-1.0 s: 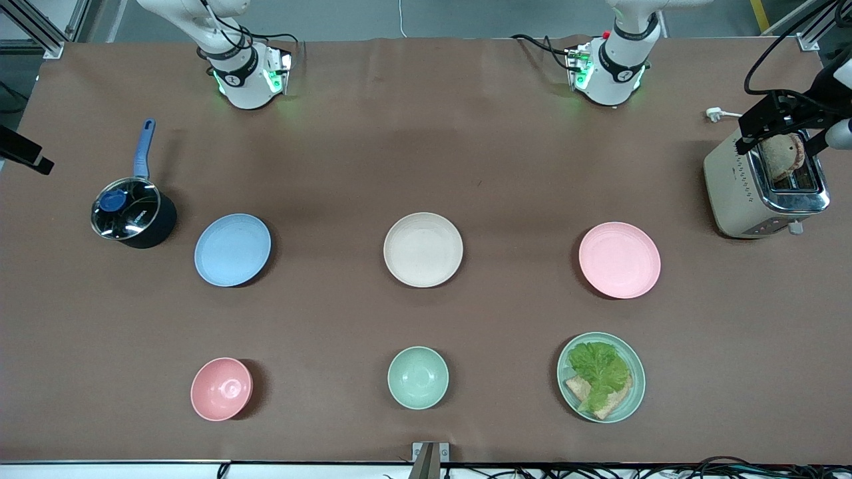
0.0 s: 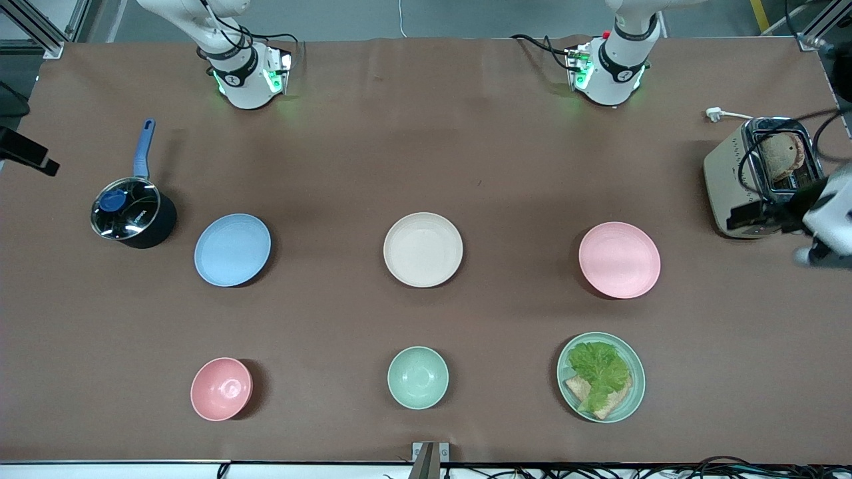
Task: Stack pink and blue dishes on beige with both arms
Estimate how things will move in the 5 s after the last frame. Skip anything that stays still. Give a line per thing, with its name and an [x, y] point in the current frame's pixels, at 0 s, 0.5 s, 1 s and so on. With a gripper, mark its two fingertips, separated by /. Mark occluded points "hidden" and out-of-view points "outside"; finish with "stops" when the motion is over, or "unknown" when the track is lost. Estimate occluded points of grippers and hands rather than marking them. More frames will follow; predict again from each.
blue plate: [233, 250] [233, 250] [233, 250] [233, 250] [233, 250] [234, 250] [237, 251] [239, 254] [241, 256] [274, 258] [325, 260]
pink plate: [619, 259] [619, 259] [619, 259] [619, 259] [619, 259] [618, 260] [590, 259] [534, 255] [477, 252] [448, 249] [434, 247]
robot's left gripper: [731, 223]/[782, 226] [701, 261]/[734, 267] [667, 265]/[690, 274] [655, 262]/[672, 269] [648, 263]/[659, 267] [651, 264]/[652, 265] [642, 267]/[644, 268] [586, 259]/[587, 259] [510, 251]/[512, 251] [478, 243]/[480, 243] [463, 241]/[465, 241]
robot's right gripper: [2, 161]/[55, 171] [100, 245]/[139, 243] [156, 263]/[184, 255] [179, 269]/[201, 259] [189, 267]/[205, 261] [200, 264]/[211, 259] [207, 258]/[209, 257] [193, 256]/[195, 256] [195, 255]/[196, 254] [241, 266]/[243, 267] [286, 265]/[288, 266]

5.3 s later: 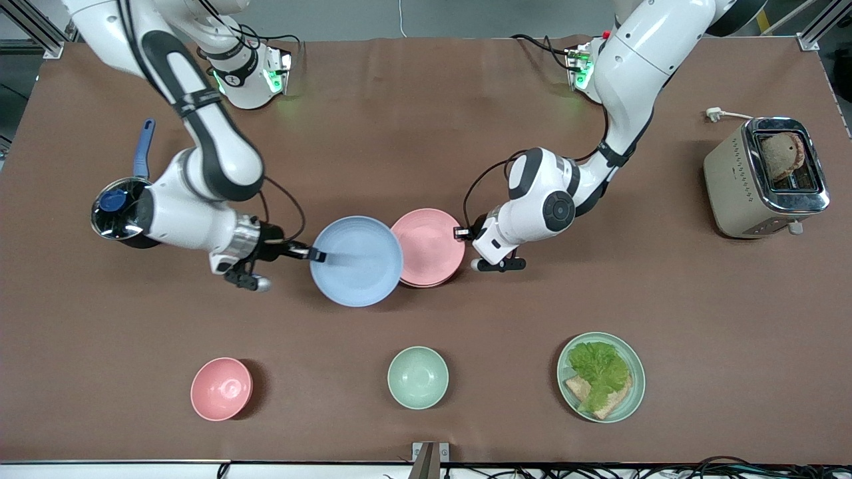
blue plate: [355, 261] [386, 249] [407, 239] [414, 242] [418, 246] stops
robot's left gripper: [457, 238]/[460, 238] [467, 255]/[489, 254] [584, 272]/[625, 268] [669, 242]/[722, 236] [704, 174]/[766, 171] [727, 148]/[788, 145] [721, 142]/[782, 139] [714, 140]/[773, 139] stops
robot's right gripper: [322, 257]/[324, 257] [351, 246]/[353, 246] [375, 233]/[377, 233] [381, 238]/[383, 238] [378, 239]/[389, 240] [352, 248]/[379, 250] [276, 241]/[306, 242] [140, 233]/[184, 237] [8, 179]/[63, 192] outside/[45, 168] outside/[47, 170]

